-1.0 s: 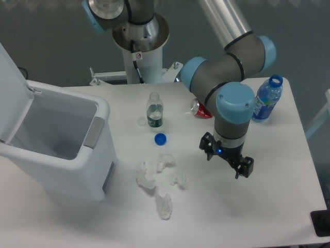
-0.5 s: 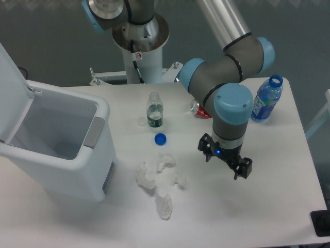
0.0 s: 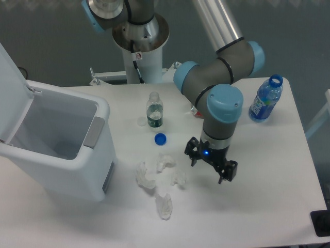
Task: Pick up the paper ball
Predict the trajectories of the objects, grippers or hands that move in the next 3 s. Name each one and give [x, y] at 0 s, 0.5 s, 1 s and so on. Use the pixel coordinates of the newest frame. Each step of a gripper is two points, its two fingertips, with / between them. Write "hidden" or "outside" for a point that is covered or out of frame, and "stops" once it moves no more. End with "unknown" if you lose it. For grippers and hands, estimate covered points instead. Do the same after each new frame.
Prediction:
white crumpled paper ball: [166, 163] [166, 163] [166, 163] [162, 163] [160, 164] [171, 171] [181, 169]
gripper: [220, 182]/[194, 166] [197, 164]/[175, 149] [173, 160]/[153, 144] [172, 160]/[154, 147] [166, 162]/[158, 156] [171, 164]/[171, 164] [194, 156]/[194, 156]

